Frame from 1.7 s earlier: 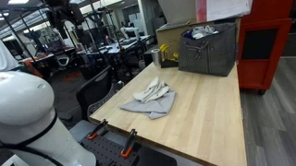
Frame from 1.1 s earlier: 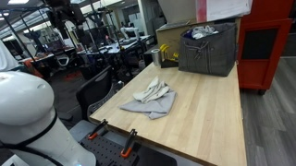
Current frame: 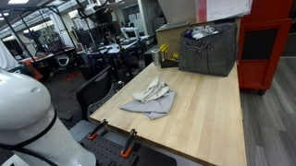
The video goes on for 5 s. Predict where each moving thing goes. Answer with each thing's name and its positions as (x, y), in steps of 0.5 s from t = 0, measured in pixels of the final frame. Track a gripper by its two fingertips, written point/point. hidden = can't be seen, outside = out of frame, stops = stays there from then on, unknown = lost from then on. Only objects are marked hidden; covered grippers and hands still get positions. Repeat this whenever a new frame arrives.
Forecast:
cream cloth: (152, 91) (152, 91) (152, 91) (152, 91) (152, 92) (152, 91) (152, 91) (152, 92) (152, 92) (151, 89) (149, 79)
gripper: (119, 44)/(109, 45) (132, 57)/(124, 57) (139, 68)/(132, 67) (146, 80)/(141, 77) (155, 85)/(152, 83) (152, 80)/(150, 80) (148, 76)/(148, 76) (151, 79)/(148, 79) (151, 85)/(149, 85) (151, 86)/(150, 86) (144, 68)/(144, 68)

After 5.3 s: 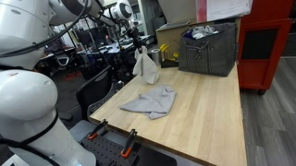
cream cloth: (146, 67) (149, 60) (147, 74) stops
gripper: (141, 53)/(141, 53) (143, 46)/(142, 46) (139, 50)/(137, 50) (136, 48)/(132, 48) (137, 48)/(131, 49) (132, 52)/(125, 53) (126, 56)/(120, 57) (127, 58)/(121, 59) (143, 71)/(137, 70) (150, 84)/(145, 80) (155, 86)/(152, 81)

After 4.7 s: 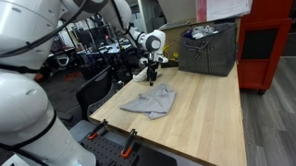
grey towel: (153, 102) (153, 102) (153, 102) (153, 101) (152, 97) stops
gripper: (151, 86)/(148, 81) (158, 87)/(155, 82) (158, 89)/(157, 86) (158, 87)/(158, 87) (155, 81)/(155, 81) (155, 76)/(154, 74) (161, 83)/(159, 78) (164, 91)/(161, 85) (159, 103)/(158, 96) (154, 111)/(156, 102) (156, 112)/(159, 104)

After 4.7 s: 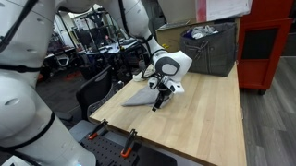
grey towel: (152, 94) (152, 94) (152, 95) (152, 97) (153, 100) (154, 105) (156, 108) (158, 108) (160, 108) (164, 111) (166, 112)
gripper: (154, 111)/(157, 102) (156, 113)/(160, 104) (157, 111)/(160, 106) (160, 108)/(160, 108) (162, 115)/(162, 114) (160, 116)/(161, 115) (168, 117)/(168, 116) (175, 105)/(175, 104) (181, 98)/(181, 97) (174, 94)/(179, 88) (152, 83)/(158, 74)

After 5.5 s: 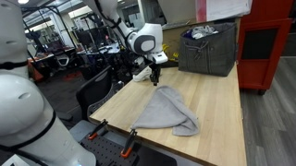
grey towel: (166, 112) (166, 112) (166, 111) (166, 109) (161, 105) (158, 102) stops
gripper: (156, 85)/(158, 82) (164, 89)/(164, 89) (164, 90)/(164, 90) (159, 89)/(159, 89) (145, 87)/(145, 87) (138, 84)/(138, 84) (140, 76)/(140, 76) (142, 82)/(142, 82) (146, 89)/(146, 89) (151, 85)/(151, 85) (151, 94)/(151, 94)

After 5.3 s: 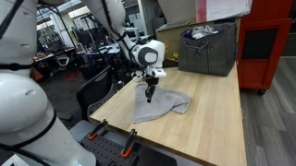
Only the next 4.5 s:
grey towel: (158, 102) (158, 102) (157, 104) (152, 107) (148, 110) stops
gripper: (149, 102)/(149, 102) (149, 108)/(149, 107) (147, 109)/(147, 109) (136, 116)/(136, 116) (132, 119)/(132, 119) (141, 101)/(141, 101) (148, 86)/(148, 86) (158, 83)/(158, 83) (150, 79)/(152, 75) (149, 76)/(153, 71)

